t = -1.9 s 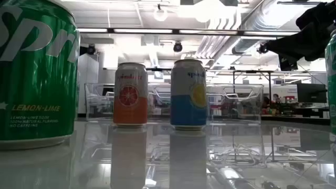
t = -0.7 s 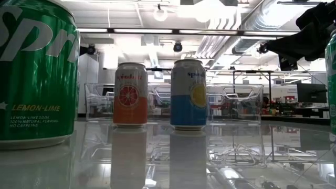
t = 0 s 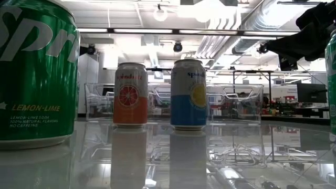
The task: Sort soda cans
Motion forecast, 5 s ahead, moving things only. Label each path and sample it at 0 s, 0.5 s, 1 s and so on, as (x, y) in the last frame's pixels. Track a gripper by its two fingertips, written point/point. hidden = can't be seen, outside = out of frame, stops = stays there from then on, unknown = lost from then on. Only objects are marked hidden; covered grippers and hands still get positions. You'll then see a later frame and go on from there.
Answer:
robot's right gripper: (269, 46)/(267, 48) (269, 11)/(268, 14) outside outside outside outside outside outside outside outside/(317, 83) outside/(323, 89)

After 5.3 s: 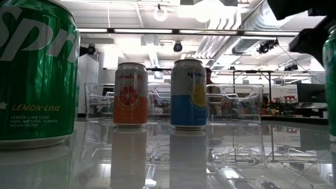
green Sprite can: (332, 84) (299, 77) (266, 71) (241, 70) (246, 93) (251, 101) stops
robot's right gripper: outside (321, 35)/(297, 56) (224, 24)/(226, 32) (243, 72)/(243, 75) (248, 90)/(247, 92) (252, 92)/(251, 95) (246, 71)/(246, 77) (237, 11)/(242, 24) outside outside outside

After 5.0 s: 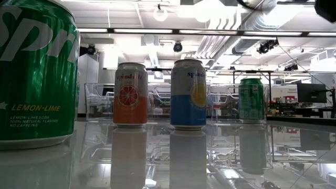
green Sprite can: hidden hidden hidden (232, 38) (227, 61) (225, 85) (225, 90) (225, 91) (224, 92) (225, 100) (224, 100)
robot's right gripper: outside outside outside (257, 11)/(268, 24) (227, 61)/(230, 65) (225, 82)/(227, 84) (226, 85)/(227, 87) (225, 85)/(226, 88) (223, 85)/(225, 88) (224, 85)/(226, 89) (222, 82)/(224, 85)

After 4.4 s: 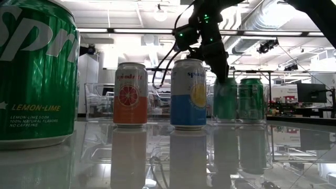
robot's left gripper: (86, 42)/(72, 26) (86, 42)/(72, 26) (86, 42)/(72, 26) (86, 42)/(72, 26) (86, 42)/(72, 26) (86, 42)/(72, 26) (86, 42)/(72, 26) (86, 42)/(72, 26) (86, 42)/(72, 26) (86, 42)/(72, 26) (87, 36)/(72, 15)
robot's right gripper: (223, 84)/(226, 88) (223, 83)/(225, 86) (220, 81)/(222, 84) (222, 86)/(224, 89) (225, 83)/(226, 87) (220, 87)/(222, 89) (220, 86)/(221, 87) (221, 82)/(221, 85) (221, 81)/(221, 85) (220, 74)/(221, 80) (208, 38)/(214, 45)

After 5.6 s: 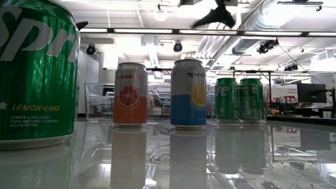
green Sprite can: (63, 96) (63, 96) (63, 96) (63, 96) (63, 96) (63, 96) (63, 96) (63, 96) hidden (136, 17) (202, 33)
robot's left gripper: (86, 13)/outside outside outside (127, 13)/outside outside outside (68, 31)/(73, 20) (56, 70)/(65, 64) (48, 82)/(57, 80) (83, 32)/(91, 17) (195, 21)/outside
robot's right gripper: (178, 7)/(190, 26) outside/(168, 11) outside/(204, 16) (205, 2)/(208, 19) (209, 5)/(210, 20) (211, 10)/(212, 23) (212, 11)/(214, 25) (212, 11)/(213, 24) (213, 10)/(214, 24) outside outside

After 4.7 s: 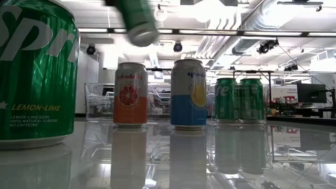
green Sprite can: (136, 17) (228, 48) (246, 88) (253, 95) stops
robot's left gripper: (130, 11)/outside (226, 33)/(240, 9) (234, 79)/(246, 74) (244, 78)/(261, 71) (227, 52)/(242, 37) (192, 20)/(201, 9) outside outside outside (129, 2)/outside (129, 3)/outside
robot's right gripper: outside outside/(273, 4) outside/(272, 6) outside/(271, 7) outside/(269, 13) (285, 27)/(273, 49) (276, 25)/(266, 47) (269, 12)/(253, 34) (262, 38)/(244, 60) (256, 58)/(237, 70) (258, 81)/(241, 88)

